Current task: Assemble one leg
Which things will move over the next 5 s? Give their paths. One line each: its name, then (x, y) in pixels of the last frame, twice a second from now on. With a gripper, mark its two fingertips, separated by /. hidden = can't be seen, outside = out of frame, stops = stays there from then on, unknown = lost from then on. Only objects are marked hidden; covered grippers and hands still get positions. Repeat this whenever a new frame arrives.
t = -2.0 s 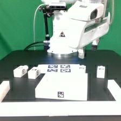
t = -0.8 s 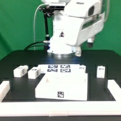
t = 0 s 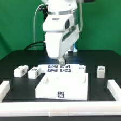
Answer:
white square tabletop: (63, 86) (63, 86) (63, 86) (63, 86) (63, 86) (63, 86) (64, 87) (79, 89) (86, 90) (87, 91) (88, 92)
robot gripper: (63, 65)/(71, 56) (55, 75)/(60, 66) (55, 76)/(59, 67) (62, 79)/(64, 70) (65, 79)/(66, 73) (65, 77)/(66, 75) (65, 77)/(66, 75) (76, 80)/(76, 78) (81, 82)/(81, 78) (82, 84)/(82, 77) (83, 86)/(83, 76)

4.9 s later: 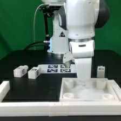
robot gripper: (84, 86)/(83, 77) (81, 84)/(80, 75) (77, 77)/(80, 69) (75, 75)/(84, 67) (81, 72)/(97, 67) (87, 69)/(109, 67) (92, 68)/(114, 66) (90, 67)/(112, 66) (91, 70)/(112, 70) (92, 73)/(113, 74) (98, 72)/(106, 72)

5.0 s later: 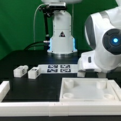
white table leg with tags: (102, 72) (100, 65) (101, 58) (101, 53) (97, 51) (105, 57) (114, 64) (114, 68) (114, 72) (113, 76) (111, 80)
robot gripper: (98, 72)/(106, 72) (95, 66)/(104, 66) (97, 60)/(106, 60) (95, 55)/(106, 54) (91, 52)/(102, 50) (99, 58)/(111, 56) (107, 64)/(120, 62) (107, 68)/(120, 66) (107, 72)/(120, 70) (106, 76)/(119, 74) (104, 79)/(117, 78)

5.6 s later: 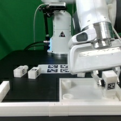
white square tabletop: (88, 92) (87, 92) (86, 91) (86, 91) (86, 91) (86, 91) (86, 91) (86, 91) (87, 91) (89, 91) (90, 92)
white table leg with tags: (109, 84) (108, 83) (107, 82) (106, 82) (106, 82) (106, 82) (106, 82) (106, 82) (107, 82) (109, 82) (112, 83)
robot gripper: (102, 84)/(116, 82) (99, 83)/(118, 81) (96, 83)/(119, 80) (94, 82)/(120, 78) (95, 80)/(120, 76) (96, 81)/(120, 75) (96, 83)/(120, 75) (101, 82)/(115, 77) (101, 81)/(115, 78) (101, 80)/(114, 81) (102, 79)/(114, 84)

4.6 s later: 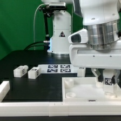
white table leg with tags: (109, 82) (112, 83) (114, 84) (114, 84) (113, 84) (112, 83) (111, 83) (111, 84) (111, 85) stops
robot gripper: (101, 80)/(114, 82) (102, 79)/(113, 84) (100, 78)/(120, 86) (99, 80)/(120, 80) (103, 80)/(120, 76) (105, 80)/(119, 77) (104, 80)/(119, 78) (101, 79)/(115, 82) (102, 78)/(114, 84) (101, 78)/(117, 83) (97, 81)/(120, 81)

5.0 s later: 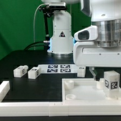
robot gripper: (97, 81)/(120, 81) (97, 83)/(120, 78) (104, 82)/(119, 79) (104, 80)/(118, 81) (105, 78)/(117, 84) (105, 78)/(118, 84) (102, 79)/(120, 84) (101, 82)/(120, 81) (102, 82)/(120, 82) (103, 82)/(120, 82) (104, 82)/(119, 82)

